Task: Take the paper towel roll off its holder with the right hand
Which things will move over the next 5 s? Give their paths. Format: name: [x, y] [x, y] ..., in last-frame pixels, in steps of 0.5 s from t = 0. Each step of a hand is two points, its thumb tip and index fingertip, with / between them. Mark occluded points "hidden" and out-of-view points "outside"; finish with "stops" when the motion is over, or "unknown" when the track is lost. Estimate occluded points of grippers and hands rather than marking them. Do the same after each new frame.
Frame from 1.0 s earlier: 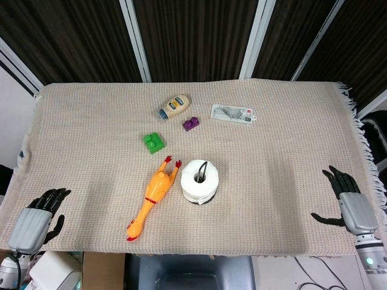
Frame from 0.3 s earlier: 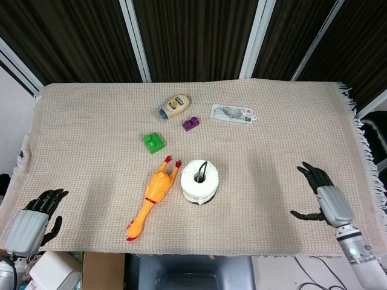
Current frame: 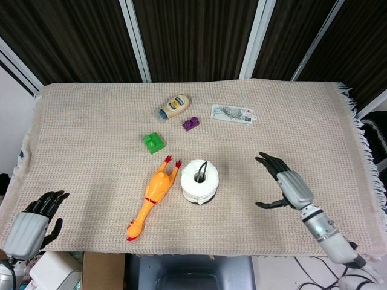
white paper towel roll: [200, 181] [199, 181] [197, 181] [197, 180] [196, 177] [196, 172] [193, 161] [233, 158] [259, 170] [263, 181] [264, 184]
left robot hand: [60, 219]/[68, 194] [59, 222]/[67, 197] [58, 223]/[67, 198] [59, 223]/[68, 199] [60, 224]/[69, 200] [61, 225]/[71, 200] [63, 225]/[73, 201] stops
right robot hand: [256, 203]/[255, 158] [214, 205]/[210, 161] [198, 204]/[193, 162] [196, 201]/[192, 160] [195, 195]/[192, 158] [194, 188]/[193, 150] [190, 184]/[190, 137] [228, 183]/[231, 134] [255, 189]/[257, 149] [262, 196]/[263, 159] [290, 198]/[298, 156]

